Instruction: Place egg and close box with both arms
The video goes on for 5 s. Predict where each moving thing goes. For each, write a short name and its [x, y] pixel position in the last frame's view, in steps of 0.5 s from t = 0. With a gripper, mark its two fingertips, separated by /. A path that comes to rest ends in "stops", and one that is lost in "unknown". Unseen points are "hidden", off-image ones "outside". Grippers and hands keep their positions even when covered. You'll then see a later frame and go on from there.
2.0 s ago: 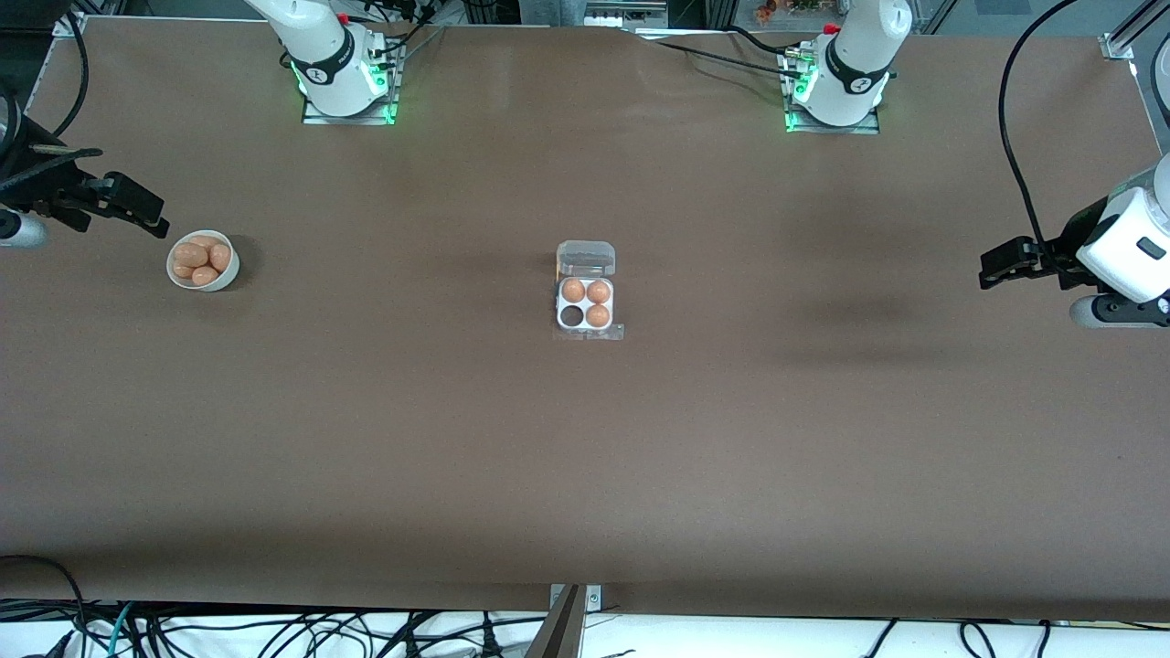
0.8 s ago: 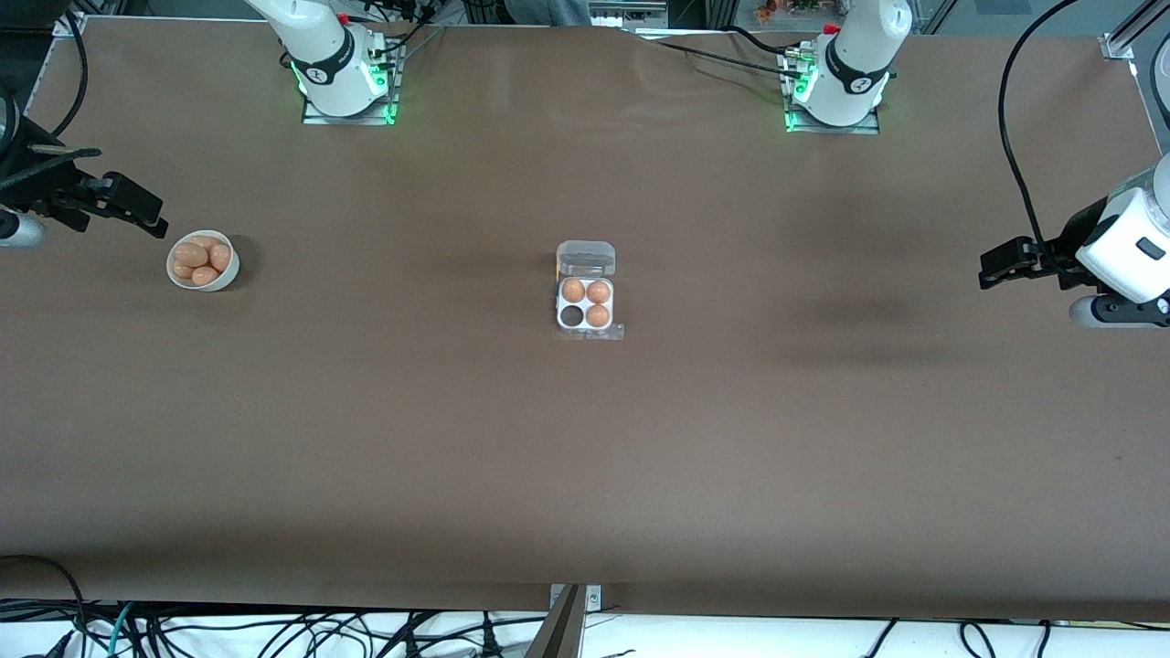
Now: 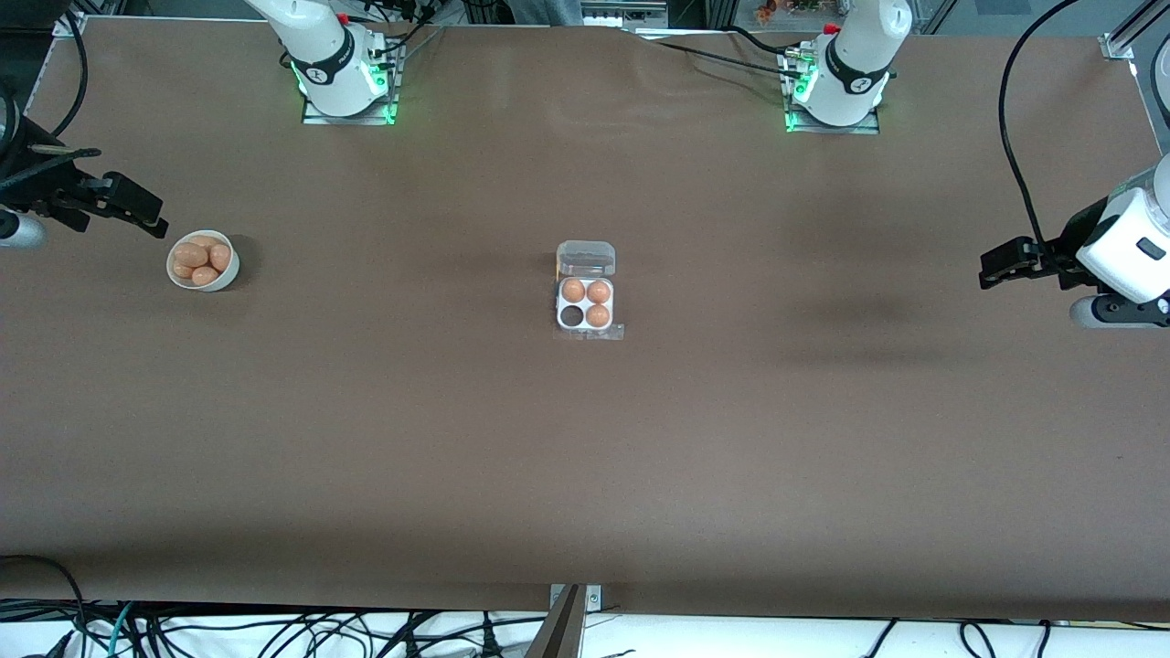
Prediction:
brown egg: [192, 256] [192, 256] [192, 256] [192, 256] [192, 256] [192, 256] [192, 256] [192, 256] [192, 256] [209, 264] [231, 274]
robot's right gripper: [88, 225]/[161, 232] [88, 225]/[160, 232] [106, 235]/[175, 239] [125, 266]/[182, 272] [127, 273]/[179, 270] [155, 264]/[203, 258] [159, 262]/[206, 256] [174, 260]/[203, 257] [180, 259]/[203, 256] [171, 257]/[194, 254] [192, 272]/[219, 270]

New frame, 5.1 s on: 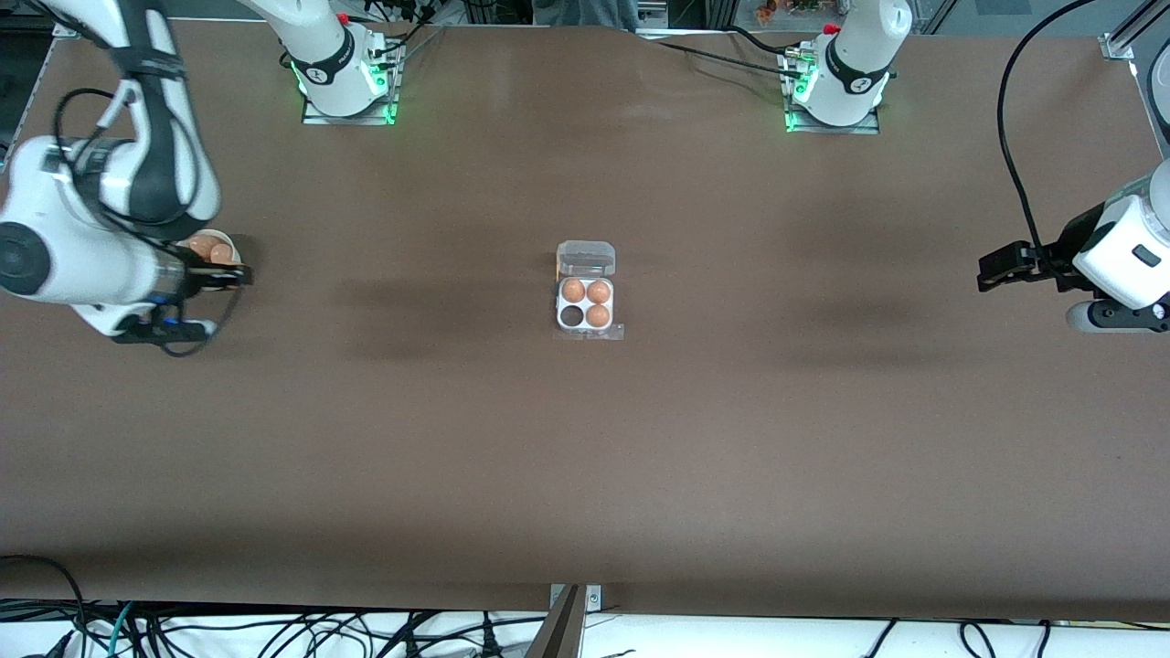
brown egg: [236, 276] [365, 291] [494, 306] [571, 314] stops
robot's left gripper: [983, 284]/[1057, 283] [982, 284]/[1055, 284] [982, 285]/[1055, 284] [981, 285]/[1054, 285] [980, 286]/[1053, 285] [980, 286]/[1052, 286] [979, 287]/[1051, 286] [971, 285]/[1042, 285] [866, 235]/[915, 236] [702, 181]/[729, 182] [623, 197]/[645, 195]
robot's right gripper: [215, 278]/[242, 277] [370, 298]/[397, 301] [488, 302]/[514, 307] [544, 306]/[568, 313] [560, 300]/[584, 308] [561, 300]/[584, 308] [548, 303]/[587, 317] [510, 331]/[555, 352] [399, 346]/[451, 363] [302, 350]/[356, 360] [185, 286]/[246, 290]

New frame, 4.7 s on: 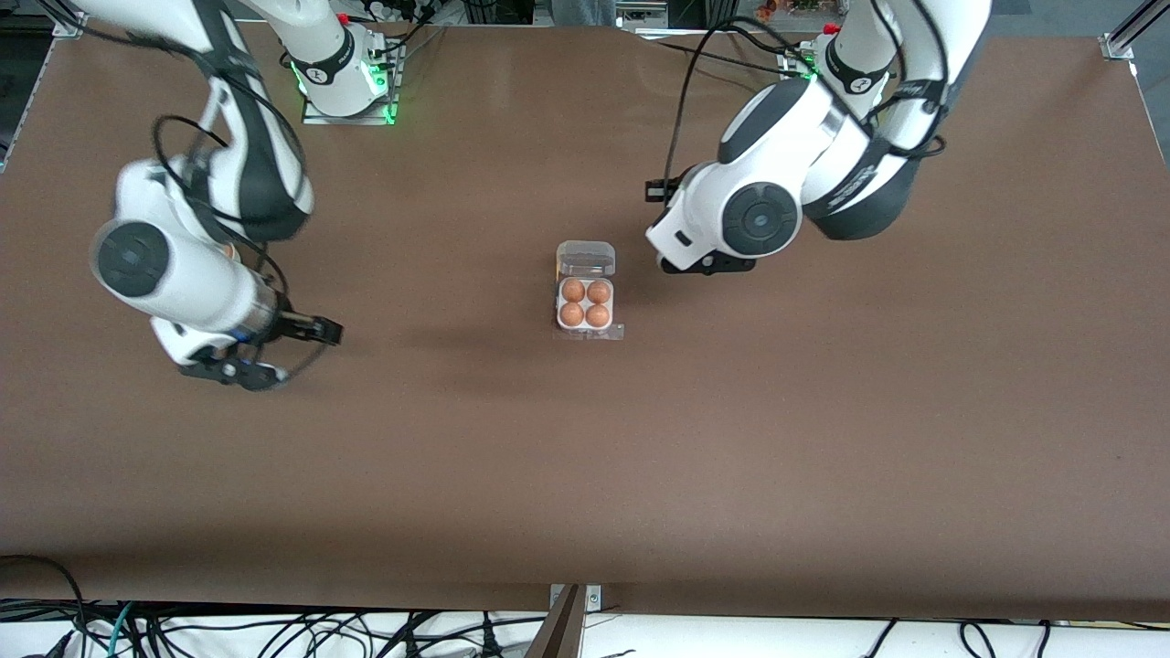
robot's left gripper: [670, 184]/[694, 184] [606, 199]/[627, 196] [597, 203]/[607, 201] [589, 209]/[591, 209] [586, 243]/[588, 243] [601, 294]/[608, 292] [694, 326]/[741, 313] [806, 344]/[872, 323] [981, 298]/[1065, 294] [1011, 271]/[1090, 269] [996, 267]/[1073, 266]
robot's right gripper: [274, 331]/[329, 339] [139, 238]/[205, 245] [50, 155]/[127, 166] [48, 172]/[123, 184] [56, 188]/[131, 199] [61, 193]/[135, 204] stops

